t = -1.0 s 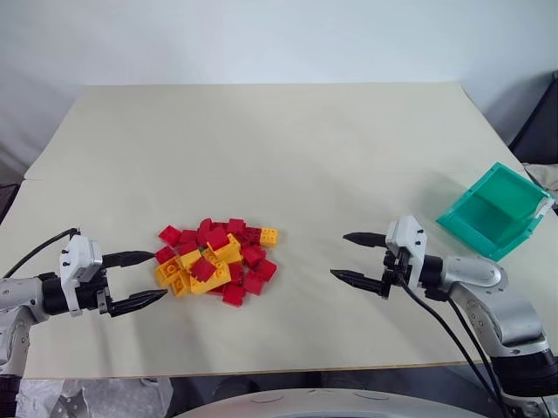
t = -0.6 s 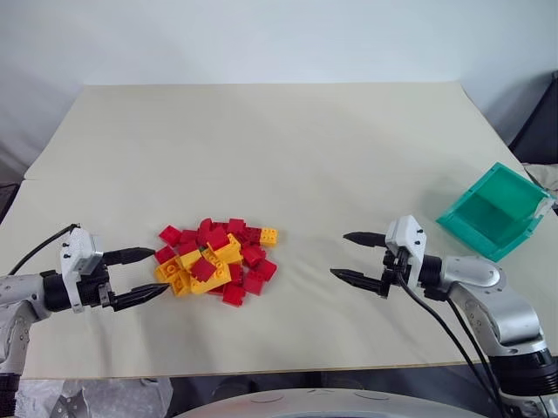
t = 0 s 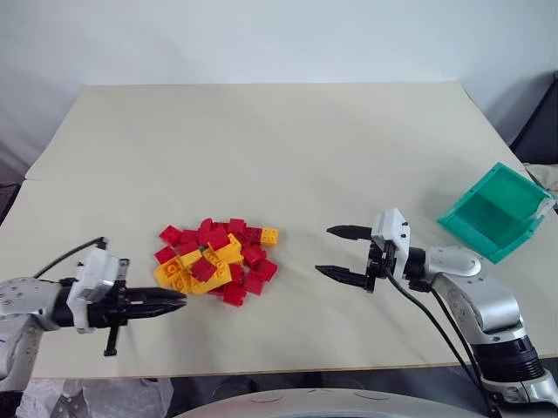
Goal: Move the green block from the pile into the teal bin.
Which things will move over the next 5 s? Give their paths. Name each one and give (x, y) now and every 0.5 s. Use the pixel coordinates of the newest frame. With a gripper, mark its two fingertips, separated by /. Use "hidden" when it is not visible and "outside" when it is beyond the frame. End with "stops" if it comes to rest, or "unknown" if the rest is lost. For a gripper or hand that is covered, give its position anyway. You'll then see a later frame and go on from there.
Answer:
green block: (201, 251) (201, 243) (201, 234) (201, 233) (201, 233) (206, 233) (214, 232) (231, 232) (294, 244) (337, 252) (337, 252)
long yellow block: (210, 278) (212, 268) (213, 255) (214, 254) (214, 254) (221, 258) (237, 265) (238, 264) (242, 263) stops
small yellow block: (269, 237) (269, 237) (269, 237) (269, 237) (269, 237) (271, 237) (277, 237) (278, 236) (282, 235) stops
small yellow block: (212, 258) (216, 248) (222, 237) (222, 236) (222, 236) (228, 235) (240, 233) (241, 232) (245, 231) stops
large yellow block: (227, 251) (226, 234) (226, 213) (226, 212) (226, 212) (227, 210) (230, 207) (233, 205) (237, 204) stops
pile of red blocks: (222, 257) (222, 254) (222, 251) (222, 251) (222, 251) (226, 251) (232, 250) (233, 249) (235, 248) stops
left gripper: (187, 296)/(187, 303) (192, 267)/(192, 271) (180, 221)/(180, 225) (166, 218)/(176, 230) (161, 219)/(185, 242) (179, 222)/(206, 246) (206, 221)/(230, 244) (227, 216)/(245, 240) (286, 215)/(294, 248) (295, 205)/(298, 243) (225, 209)/(235, 245)
right gripper: (326, 230)/(315, 266) (322, 232)/(311, 268) (322, 232)/(310, 267) (319, 229)/(308, 265) (316, 226)/(306, 263) (319, 229)/(307, 265) (320, 230)/(307, 265) (334, 230)/(318, 264) (374, 227)/(352, 257) (409, 231)/(383, 259) (369, 231)/(350, 263)

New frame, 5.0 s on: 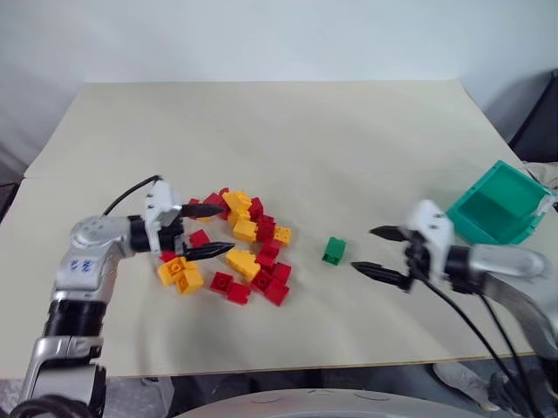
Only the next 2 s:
green block: (337, 252) (338, 251) (414, 215) (502, 207) (510, 214)
left gripper: (225, 209)/(235, 245) (209, 215)/(222, 253) (261, 199)/(274, 239) (306, 186)/(316, 226) (214, 186)/(232, 221)
right gripper: (369, 231)/(350, 263) (340, 240)/(328, 261) (413, 207)/(396, 220) (485, 194)/(484, 211) (415, 206)/(393, 235)

